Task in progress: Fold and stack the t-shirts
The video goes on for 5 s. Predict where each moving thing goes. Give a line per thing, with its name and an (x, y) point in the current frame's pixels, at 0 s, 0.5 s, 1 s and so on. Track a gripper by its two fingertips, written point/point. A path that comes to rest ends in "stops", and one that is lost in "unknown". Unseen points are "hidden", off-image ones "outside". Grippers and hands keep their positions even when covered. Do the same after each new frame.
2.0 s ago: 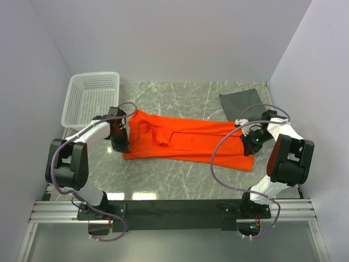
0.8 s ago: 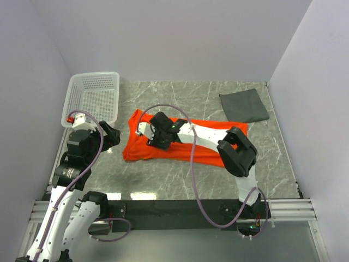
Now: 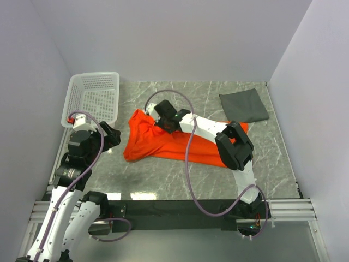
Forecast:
robot's left gripper: (103, 138)/(119, 131) (106, 138)/(122, 132) (127, 165)/(135, 158) (131, 159)/(138, 154) (132, 156)/(134, 155) (129, 150)/(129, 150) (128, 148)/(128, 148) (125, 147)/(125, 147) (125, 154)/(125, 154) (122, 160)/(129, 154) (124, 155)/(132, 149)
robot's right gripper: (169, 128)/(169, 128) (171, 129)/(177, 122) (196, 147)/(200, 139) (228, 151)/(234, 146) (239, 159)/(245, 154) (248, 164)/(255, 160) (244, 162)/(252, 160) (244, 159)/(244, 159) (251, 162)/(251, 162) (251, 162)/(255, 161) (249, 148)/(253, 146)

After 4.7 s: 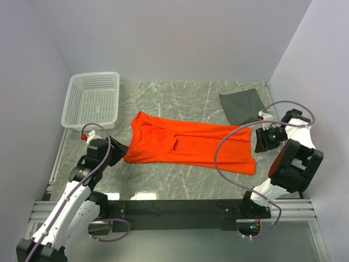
robot's left gripper: (120, 154)/(128, 148) (127, 152)/(135, 147) (136, 144)/(144, 141) (141, 135)/(146, 135) (144, 137)/(144, 137) (144, 131)/(144, 131) (143, 129)/(143, 129) (139, 127)/(147, 126) (149, 122)/(156, 122) (151, 126)/(156, 126) (153, 126)/(153, 126)
robot's right gripper: (255, 152)/(260, 150) (240, 153)/(243, 150) (238, 151)/(241, 149) (237, 154)/(241, 151) (238, 154)/(242, 152) (238, 154)/(242, 152) (239, 156)/(243, 153) (227, 155)/(230, 152) (224, 154)/(228, 151) stops

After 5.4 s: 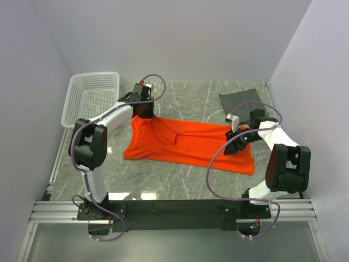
orange t-shirt: (188, 144) (188, 144) (188, 144) (188, 144) (188, 144) (188, 143) (196, 135) (202, 133) (208, 132) stops
robot's left gripper: (154, 117)/(154, 117) (147, 119)/(154, 118) (125, 116)/(141, 111) (119, 148)/(131, 139) (122, 157)/(133, 147) (123, 157)/(133, 147) (125, 157)/(136, 147) (134, 157)/(144, 148) (152, 139)/(159, 133) (160, 125)/(165, 118) (157, 115)/(159, 112)
robot's right gripper: (224, 154)/(227, 151) (224, 154)/(228, 151) (220, 142)/(223, 137) (166, 120)/(172, 113) (165, 125)/(171, 117) (166, 125)/(168, 123) (172, 119)/(172, 119) (198, 105)/(200, 104) (198, 102)/(207, 98) (224, 124)/(234, 119) (230, 121)/(240, 117)

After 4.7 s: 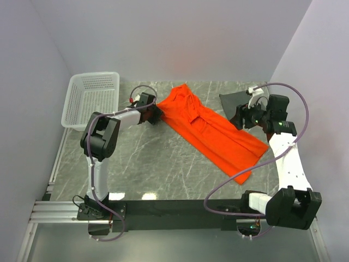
orange t-shirt: (210, 132) (208, 130) (192, 127) (192, 127) (192, 127) (192, 127) (192, 127) (187, 137) (184, 144) stops
robot's left gripper: (159, 120)/(163, 115) (153, 112)/(153, 111) (139, 102)/(142, 100) (151, 105)/(158, 101) (183, 161)/(189, 157) (199, 176)/(205, 172) (206, 172)/(207, 172) (187, 187)/(187, 187) (164, 188)/(174, 185) (168, 154)/(175, 166) (179, 189)/(178, 207)
robot's right gripper: (230, 120)/(241, 116) (229, 123)/(239, 119) (228, 125)/(237, 121) (228, 132)/(236, 127) (232, 132)/(241, 127) (235, 131)/(244, 128) (236, 131)/(245, 128) (235, 132)/(244, 129) (222, 143)/(229, 135) (227, 170)/(225, 154) (229, 182)/(224, 166)

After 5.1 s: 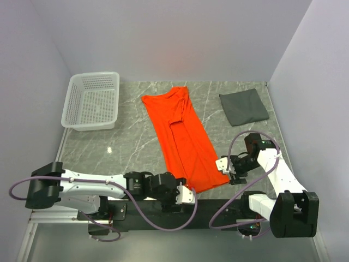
robot's left gripper: (182, 192)/(180, 209) (182, 189)/(181, 204) (181, 196)/(181, 201) (181, 191)/(181, 201) (181, 192)/(181, 201) (178, 178)/(179, 186) (179, 178)/(179, 189) (180, 188)/(179, 199) (181, 193)/(181, 199) (182, 197)/(182, 197) (181, 191)/(181, 191)
robot's right gripper: (229, 183)/(224, 169) (228, 184)/(222, 171) (227, 184)/(222, 171) (226, 184)/(220, 171) (226, 184)/(221, 172) (227, 184)/(221, 172) (227, 184)/(221, 172) (227, 184)/(221, 172) (227, 184)/(222, 171) (228, 184)/(223, 173) (227, 192)/(222, 181)

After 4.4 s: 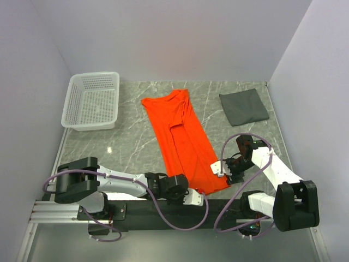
orange t-shirt: (184, 146) (183, 146) (183, 145) (182, 144) (180, 138) (179, 132) (179, 129) (178, 127) stops
robot's left gripper: (182, 198)/(182, 198) (181, 191)/(181, 191) (180, 191)/(180, 191) (181, 195)/(181, 195) (181, 181)/(181, 181) (174, 148)/(174, 148) (166, 135)/(166, 135) (164, 132)/(164, 132) (161, 127)/(161, 127) (159, 125)/(160, 125) (145, 104)/(153, 108)
robot's right gripper: (228, 183)/(222, 172) (228, 192)/(222, 181) (223, 189)/(221, 184) (219, 183)/(219, 183) (209, 169)/(209, 169) (198, 138)/(198, 138) (193, 125)/(193, 125) (192, 122)/(192, 122) (191, 119)/(191, 119) (190, 114)/(190, 114) (193, 111)/(197, 107)

